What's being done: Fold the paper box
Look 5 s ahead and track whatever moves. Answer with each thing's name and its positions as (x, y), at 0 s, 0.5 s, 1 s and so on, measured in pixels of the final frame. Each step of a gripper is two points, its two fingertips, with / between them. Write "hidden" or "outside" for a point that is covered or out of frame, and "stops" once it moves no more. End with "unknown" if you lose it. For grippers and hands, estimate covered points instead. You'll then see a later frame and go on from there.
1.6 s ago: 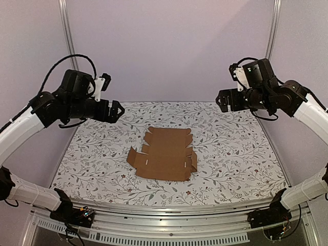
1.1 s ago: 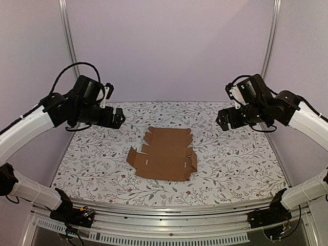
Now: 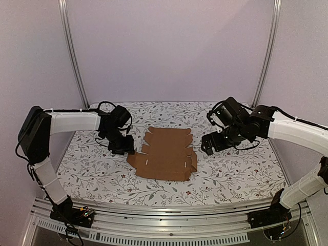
brown cardboard box blank: (165, 154) (162, 154) (161, 153) (163, 148) (164, 144) (164, 144) (162, 145) (163, 146) (161, 147) (163, 146) (167, 145)
robot's left gripper: (124, 154)/(134, 153) (133, 153)/(133, 152) (126, 156)/(126, 156) (130, 162)/(130, 162) (138, 154)/(138, 154) (139, 155)/(140, 155) (137, 159)/(137, 159) (137, 161)/(137, 161) (128, 171)/(136, 163) (114, 143)/(129, 136) (109, 123)/(128, 122)
robot's right gripper: (202, 148)/(222, 142) (197, 155)/(216, 149) (190, 163)/(210, 161) (183, 163)/(201, 166) (178, 158)/(193, 167) (177, 154)/(187, 164) (180, 152)/(187, 160) (182, 154)/(185, 158) (184, 154)/(184, 154) (182, 151)/(182, 151) (190, 135)/(190, 135)

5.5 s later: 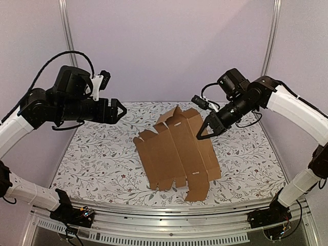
brown cardboard box blank: (179, 153) (186, 171) (183, 198) (185, 201) (185, 193) (177, 190) (170, 188) (166, 191) (164, 191) (163, 192) (161, 193)
robot's left gripper: (107, 110)/(126, 111) (112, 106)/(130, 110) (116, 108)/(134, 112) (114, 124)/(132, 129) (112, 141)/(129, 146) (127, 149)/(142, 154) (133, 155)/(146, 161) (132, 152)/(150, 161) (136, 155)/(151, 164) (137, 158)/(143, 162) (134, 157)/(134, 158)
robot's right gripper: (199, 138)/(199, 138) (207, 156)/(207, 156) (203, 183)/(203, 183) (194, 169)/(194, 169) (188, 163)/(188, 163) (178, 161)/(178, 161) (175, 159)/(175, 159) (172, 162)/(172, 162) (172, 162)/(172, 162) (172, 162)/(172, 162) (175, 167)/(176, 166)

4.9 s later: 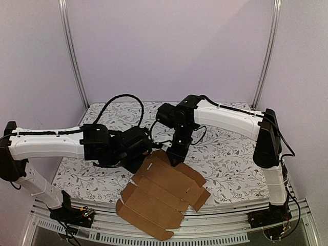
brown cardboard box blank: (162, 193) (154, 192) (154, 191) (155, 192) (156, 191) (157, 189) (160, 184) (164, 184) (165, 180) stops
robot's left gripper: (135, 157)/(135, 157) (125, 157)/(125, 157) (126, 158)/(126, 158) (126, 159)/(126, 160) (127, 160)/(127, 160) (118, 155)/(126, 158) (114, 148)/(125, 150) (115, 145)/(124, 147) (131, 132)/(132, 132) (141, 138)/(141, 138) (150, 142)/(150, 142)
robot's right gripper: (174, 165)/(174, 165) (181, 172)/(183, 166) (175, 168)/(177, 163) (176, 169)/(177, 166) (177, 169)/(177, 169) (179, 166)/(179, 166) (178, 159)/(178, 159) (181, 157)/(181, 157) (180, 155)/(180, 155) (179, 152)/(179, 152) (179, 152)/(179, 152)

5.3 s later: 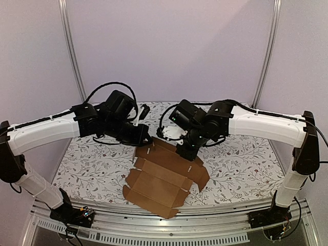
brown cardboard box blank: (165, 176) (169, 172) (170, 169) (168, 175) (164, 174) (162, 172) (162, 172) (164, 171) (167, 171) (167, 175) (168, 179)
robot's left gripper: (152, 142)/(152, 142) (137, 142)/(137, 142) (130, 163)/(130, 163) (132, 162)/(132, 162) (132, 161)/(132, 161) (134, 161)/(134, 161) (139, 161)/(139, 161) (136, 159)/(136, 159) (123, 156)/(123, 156) (122, 153)/(122, 153) (124, 152)/(124, 152)
robot's right gripper: (180, 152)/(180, 152) (183, 147)/(183, 147) (183, 145)/(183, 145) (182, 151)/(182, 151) (182, 148)/(182, 148) (181, 149)/(181, 149) (181, 150)/(181, 150) (184, 148)/(184, 148) (186, 146)/(186, 146) (183, 151)/(183, 151) (181, 155)/(181, 155)

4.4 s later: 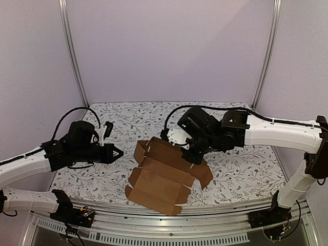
brown cardboard box blank: (167, 175) (168, 179) (168, 185) (170, 181) (170, 175) (171, 175) (170, 182) stops
robot's left gripper: (123, 153)/(123, 153) (123, 152)/(123, 152) (126, 153)/(126, 153) (129, 148)/(129, 148) (133, 145)/(133, 145) (140, 149)/(140, 149) (140, 151)/(140, 151) (140, 156)/(140, 156) (144, 161)/(144, 161) (146, 164)/(146, 164) (137, 158)/(137, 158)
robot's right gripper: (183, 151)/(183, 151) (181, 155)/(181, 155) (180, 160)/(180, 160) (181, 156)/(181, 156) (182, 148)/(182, 148) (182, 151)/(182, 151) (181, 156)/(181, 156) (180, 160)/(180, 160) (182, 159)/(182, 159) stops

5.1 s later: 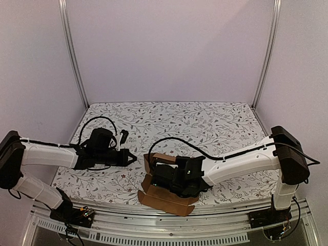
robot's left gripper: (136, 158)/(136, 158) (145, 157)/(145, 157) (148, 160)/(148, 160) (150, 166)/(150, 166) (149, 170)/(149, 170) (147, 171)/(147, 171) (147, 165)/(149, 165) (142, 164)/(148, 166) (144, 164)/(151, 167) (146, 162)/(152, 167) (149, 163)/(154, 167)

